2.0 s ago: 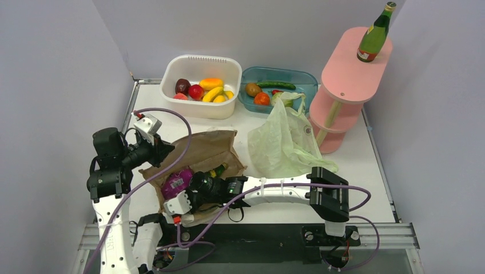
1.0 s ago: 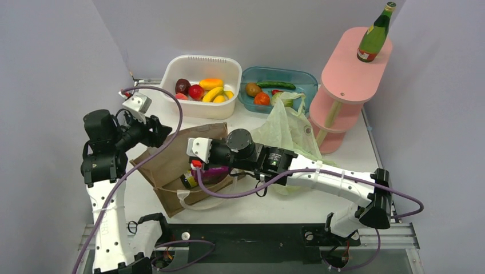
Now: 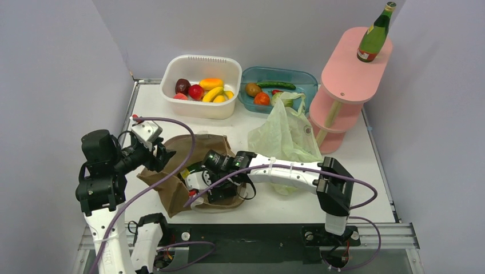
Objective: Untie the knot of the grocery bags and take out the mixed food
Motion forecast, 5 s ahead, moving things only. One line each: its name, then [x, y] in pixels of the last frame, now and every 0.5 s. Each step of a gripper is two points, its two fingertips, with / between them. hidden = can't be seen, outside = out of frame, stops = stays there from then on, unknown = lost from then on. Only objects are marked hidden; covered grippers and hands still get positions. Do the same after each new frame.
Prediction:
purple snack packet: [212, 182] [213, 166] [211, 150] [213, 152] [217, 160] [217, 160] [212, 150] [203, 112] [196, 85] [196, 80] [196, 80]
robot's left gripper: [163, 139]/[175, 149] [166, 137]/[177, 147] [169, 127]/[179, 142] [192, 143]/[196, 162] [203, 148]/[207, 166] [205, 151]/[209, 169] [206, 149]/[207, 151] [192, 101]/[192, 101] [179, 76]/[180, 76] [179, 69]/[179, 70] [178, 68]/[179, 68]
robot's right gripper: [224, 191]/[217, 170] [219, 169]/[219, 166] [217, 140]/[217, 136] [213, 149]/[214, 145] [217, 158]/[217, 153] [217, 159]/[218, 155] [219, 151]/[225, 127] [254, 109]/[269, 94] [218, 118]/[228, 104] [199, 97]/[206, 83] [194, 101]/[202, 88]

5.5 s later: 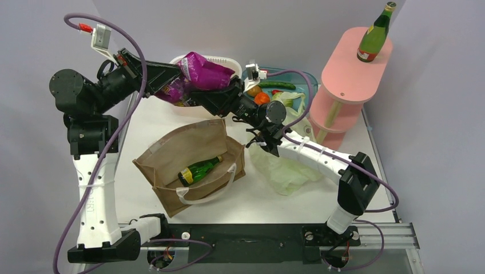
purple snack packet: [196, 79] [255, 100] [321, 149] [352, 145] [381, 137] [387, 110] [379, 97] [370, 88] hidden hidden hidden
robot's left gripper: [179, 67]/[179, 67] [165, 76]/[174, 81] [178, 86]/[189, 93] [183, 87]/[195, 96] [186, 90]/[197, 100] [188, 91]/[198, 99] [193, 91]/[203, 98] [195, 89]/[205, 96] [198, 91]/[207, 97] [197, 90]/[207, 96] [194, 97]/[205, 105]
robot's right gripper: [191, 92]/[192, 89] [252, 112]/[255, 110] [316, 159]/[321, 157] [341, 159]/[346, 163] [376, 141]/[379, 146] [385, 111]/[386, 117] [376, 97]/[376, 101] [364, 85]/[363, 90] [359, 75]/[357, 83] [361, 78]/[357, 93] [368, 89]/[364, 104]

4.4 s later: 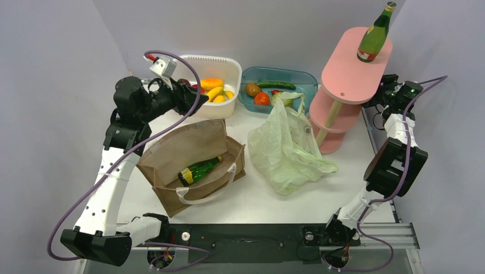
brown paper bag: [191, 167] [191, 167] [191, 167] [191, 167] [191, 167] [194, 165] [198, 175] [201, 174] [195, 171] [193, 167] [202, 174]
robot's left gripper: [198, 90]/[208, 96] [194, 93]/[205, 101] [192, 127]/[200, 140] [189, 147]/[196, 160] [185, 153]/[192, 166] [183, 173]/[185, 189] [189, 180]/[189, 195] [203, 173]/[204, 185] [203, 164]/[206, 178] [203, 159]/[206, 173] [206, 172]/[209, 186]
robot's right gripper: [360, 76]/[356, 91] [368, 85]/[363, 101] [357, 120]/[358, 136] [311, 140]/[321, 149] [270, 139]/[284, 128] [225, 152]/[238, 138] [240, 166]/[241, 164] [235, 167]/[236, 165] [239, 161]/[241, 159] [243, 157]/[245, 155] [244, 158]/[246, 157]

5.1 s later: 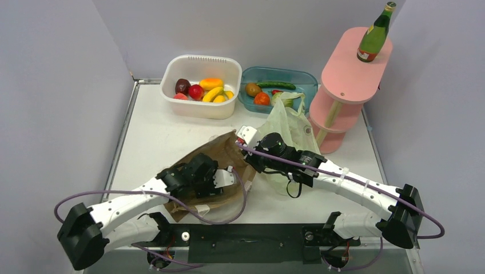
brown paper bag: [203, 176] [198, 173] [195, 169] [194, 169] [194, 169] [193, 170] [193, 170] [194, 170] [196, 170] stops
green glass bottle with yellow label: hidden hidden [212, 178] [212, 176] [212, 173] [212, 173] [212, 173] [211, 170] [210, 162] [221, 148] [226, 124]
robot's left gripper: [206, 172]/[209, 187] [201, 167]/[209, 180] [207, 166]/[215, 178] [210, 166]/[217, 178] [210, 167]/[217, 179] [210, 167]/[217, 180] [210, 166]/[218, 178] [207, 161]/[215, 173] [198, 155]/[208, 173] [185, 145]/[205, 163] [176, 128]/[201, 137]
robot's right gripper: [245, 159]/[246, 157] [246, 155]/[248, 153] [235, 150]/[243, 138] [224, 157]/[227, 143] [218, 168]/[219, 153] [212, 170]/[212, 159] [209, 167]/[210, 160] [207, 158]/[209, 151] [209, 149]/[211, 143] [211, 135]/[214, 129] [219, 101]/[223, 97]

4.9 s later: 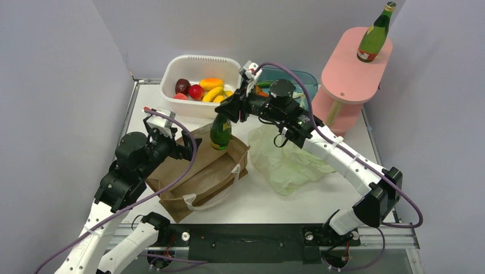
green glass bottle with yellow label: [222, 128] [253, 96] [299, 63] [352, 54] [367, 54] stops
robot's left gripper: [177, 129]/[201, 138] [180, 129]/[204, 138] [187, 133]/[208, 142] [185, 132]/[208, 142] [185, 132]/[208, 142] [186, 133]/[208, 142] [189, 134]/[211, 143] [192, 136]/[213, 147] [189, 129]/[210, 136] [183, 133]/[206, 140] [183, 131]/[205, 139]
robot's right gripper: [216, 108]/[220, 103] [241, 69]/[247, 65] [303, 31]/[310, 29] [368, 12]/[378, 12] [380, 16]/[390, 16] [373, 21]/[383, 21] [366, 14]/[400, 12] [360, 17]/[403, 5] [267, 148]/[278, 127] [267, 178]/[274, 159] [275, 164]/[276, 163]

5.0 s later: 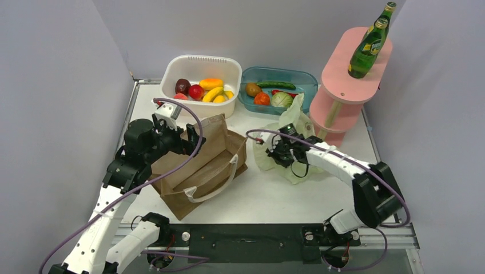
brown paper bag: [198, 166] [196, 166] [196, 166] [196, 166] [196, 166] [199, 167] [199, 167] [199, 167] [196, 167] [188, 164] [150, 145]
pale green plastic bag: [291, 144] [273, 110] [249, 99] [234, 102] [214, 110] [209, 162] [206, 180] [207, 173] [205, 173] [196, 168] [153, 145]
robot's left gripper: [183, 130]/[205, 138] [206, 99]/[221, 124] [251, 99]/[258, 133] [250, 112]/[251, 116] [192, 101]/[193, 103] [198, 153]/[199, 154] [195, 177]/[196, 182] [197, 150]/[202, 168] [188, 121]/[200, 138] [170, 135]/[172, 135] [116, 128]/[117, 128]
robot's right gripper: [277, 162]/[278, 161] [279, 97]/[281, 95] [244, 109]/[245, 107] [230, 122]/[231, 117] [266, 65]/[291, 47] [249, 92]/[268, 77] [252, 103]/[270, 88] [254, 104]/[272, 89] [251, 103]/[268, 89] [251, 103]/[268, 89] [247, 103]/[264, 90]

